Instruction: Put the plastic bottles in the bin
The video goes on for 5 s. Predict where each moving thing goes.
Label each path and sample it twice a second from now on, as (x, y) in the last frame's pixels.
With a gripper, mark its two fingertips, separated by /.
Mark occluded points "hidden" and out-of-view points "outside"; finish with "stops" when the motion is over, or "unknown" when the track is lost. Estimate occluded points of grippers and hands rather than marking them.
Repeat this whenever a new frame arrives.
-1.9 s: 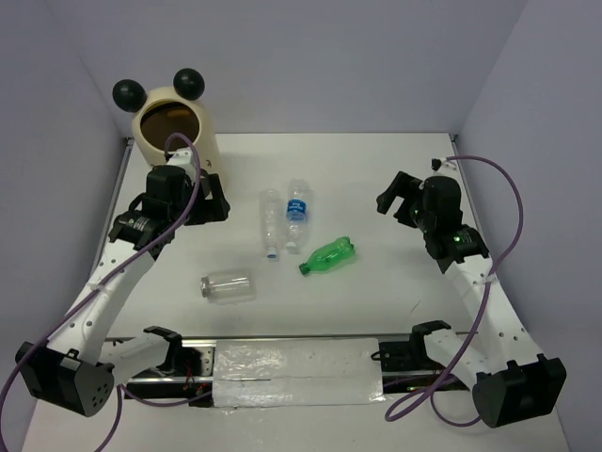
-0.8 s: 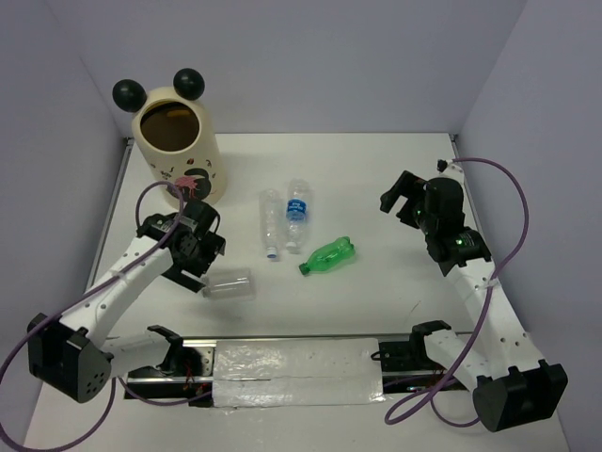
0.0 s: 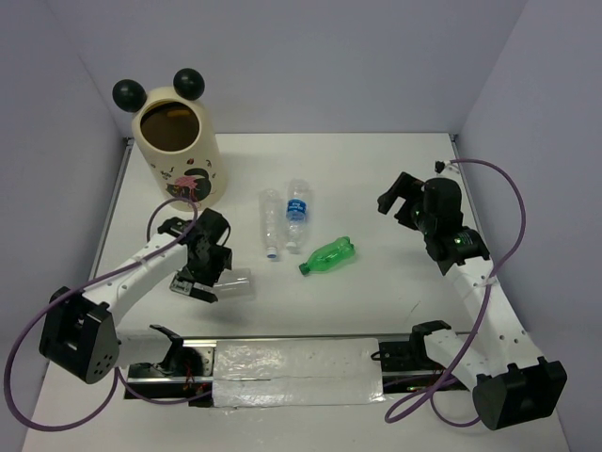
clear wide jar with silver lid: (227, 285) (222, 289) (216, 243) (202, 168) (175, 123) (162, 113) (165, 119) hidden hidden hidden hidden
robot's left gripper: (215, 299)/(228, 269) (218, 303)/(227, 274) (212, 271)/(227, 249) (188, 160)/(216, 147) (158, 115)/(191, 111) (142, 119)/(173, 114) (147, 120)/(178, 115) (148, 120)/(183, 117) (229, 152)/(264, 151) (254, 218)/(283, 214) (256, 218)/(282, 213)
robot's right gripper: (381, 198)/(410, 212) (378, 201)/(407, 215) (378, 201)/(407, 216) (375, 199)/(407, 211) (370, 202)/(402, 212) (367, 202)/(399, 212) (366, 203)/(397, 213) stops

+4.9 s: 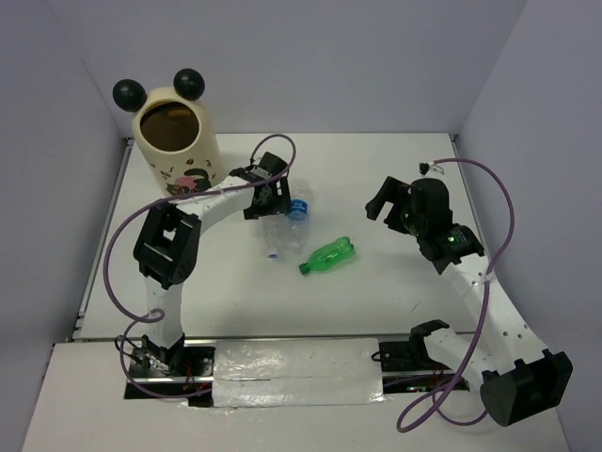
slim clear bottle: (271, 222) (255, 188) (220, 145) (163, 97) (161, 97) (170, 117) (176, 137) hidden hidden hidden hidden
clear bottle with blue label: (298, 216) (297, 216) (296, 216) (296, 216) (296, 216) (296, 216) (296, 216) (296, 216) (296, 216) (293, 211) (267, 155)
robot's left gripper: (257, 218)/(284, 213) (256, 209)/(270, 207) (196, 109)/(220, 108) (144, 97)/(169, 99) (145, 86)/(169, 87) (154, 108)/(186, 110) (130, 56)/(173, 55) (272, 175)/(303, 178) (284, 200)/(312, 201) (285, 199)/(307, 199) (274, 148)/(296, 151)

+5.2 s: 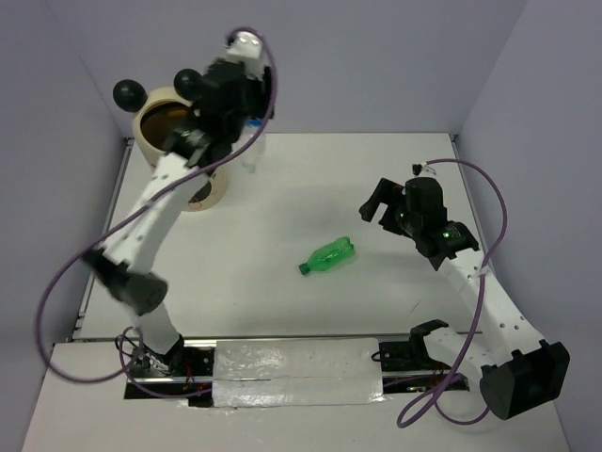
clear bottle with blue label: (254, 127) (161, 81) (154, 96) (168, 106) (174, 135) hidden (172, 138) (172, 138) (172, 138) (172, 138) hidden
green bottle: (328, 255) (328, 255) (328, 255) (328, 255) (328, 255) (328, 255) (328, 255) (328, 255) (327, 254) (320, 240) (268, 124)
robot's left gripper: (243, 87)/(272, 92) (141, 54)/(178, 61) (137, 72)/(170, 78) (153, 81)/(181, 89) (147, 84)/(185, 91) (210, 81)/(249, 88) (300, 206)/(324, 222) (322, 235)/(342, 256) (321, 244)/(338, 264) (319, 239)/(331, 252) (256, 109)/(278, 117)
robot's right gripper: (361, 209)/(391, 220) (359, 210)/(389, 221) (359, 210)/(389, 221) (359, 211)/(389, 222) (359, 211)/(390, 222) (363, 212)/(394, 222) (390, 200)/(423, 214) (402, 189)/(436, 204) (399, 190)/(433, 204) (400, 190)/(434, 205) (405, 183)/(439, 199)

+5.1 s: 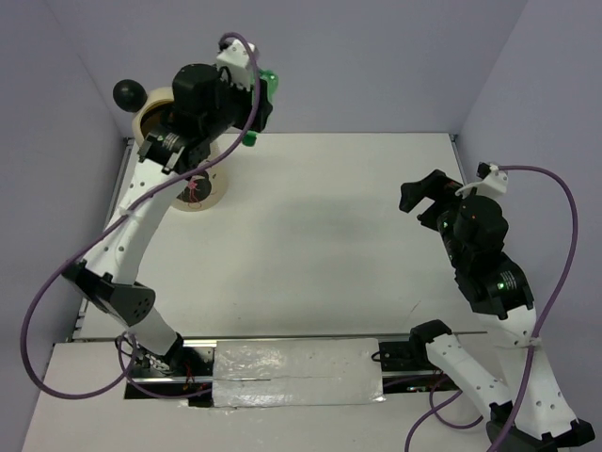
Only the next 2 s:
green bottle: (260, 105) (171, 90) (158, 101) (167, 111) hidden
robot's left gripper: (247, 97)/(271, 106) (156, 85)/(185, 89) (143, 100)/(169, 100) (157, 114)/(182, 112) (153, 109)/(184, 106)

